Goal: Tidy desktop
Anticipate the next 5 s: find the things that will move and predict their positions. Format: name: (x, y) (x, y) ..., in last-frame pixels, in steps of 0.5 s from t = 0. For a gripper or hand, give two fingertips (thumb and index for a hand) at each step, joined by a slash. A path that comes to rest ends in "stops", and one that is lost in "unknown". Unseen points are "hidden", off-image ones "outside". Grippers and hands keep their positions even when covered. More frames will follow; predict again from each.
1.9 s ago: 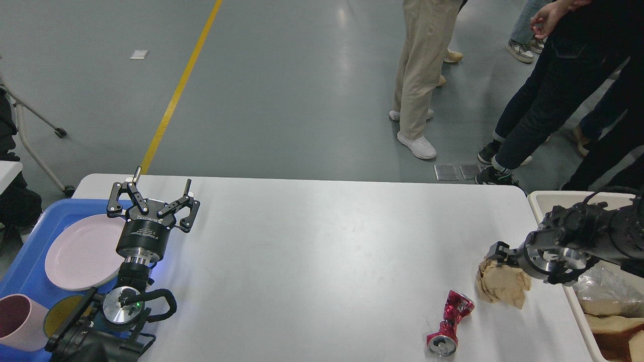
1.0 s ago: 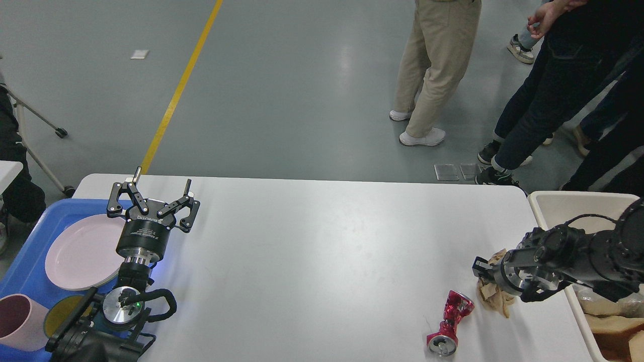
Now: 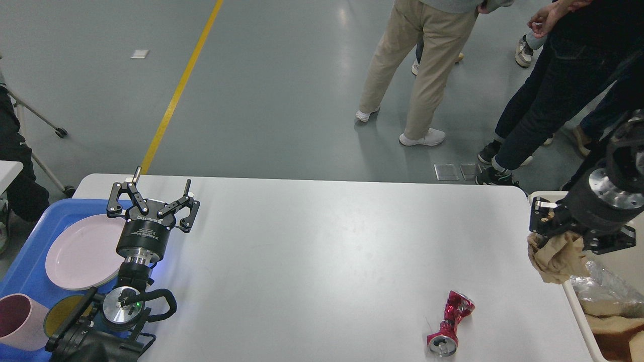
crumpled brown paper: (557, 255) (604, 259) (634, 294) (624, 311) (620, 313) (612, 320) (613, 323) stops
robot's right gripper: (544, 250)/(544, 250) (600, 244)/(600, 244) outside (631, 321)/(631, 321) (622, 298)/outside (621, 296)/outside (599, 240)/(643, 266) (514, 192)/(571, 198) (515, 241)/(576, 251) (466, 293)/(513, 310) (434, 311)/(472, 330)

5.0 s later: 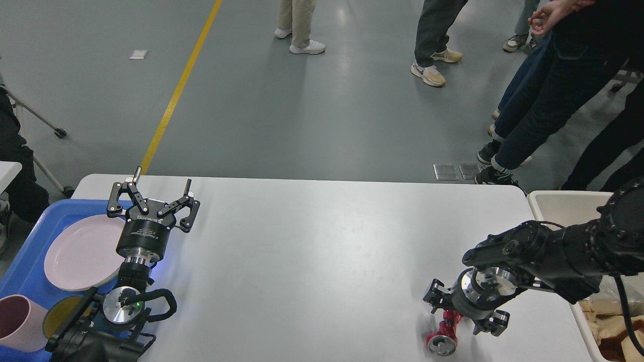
crushed red can: (450, 323) (450, 323) (447, 323) (467, 303) (514, 267) (559, 269) (619, 305) (623, 321) (610, 321) (594, 313) (591, 311)
bystander's hand: (531, 22)/(535, 34) (531, 23)/(536, 35) (531, 24)/(537, 36) (532, 23)/(537, 35) (532, 23)/(537, 36) (545, 21)/(552, 32) (574, 16)/(583, 23) (582, 16)/(592, 22) stops
robot's right gripper: (434, 311)/(472, 330) (443, 318)/(453, 324) (446, 321)/(446, 321) (462, 303)/(462, 303) (518, 267)/(518, 267) (551, 240)/(551, 240) outside (642, 311)/outside (635, 291)/outside outside (600, 142)/(566, 174)

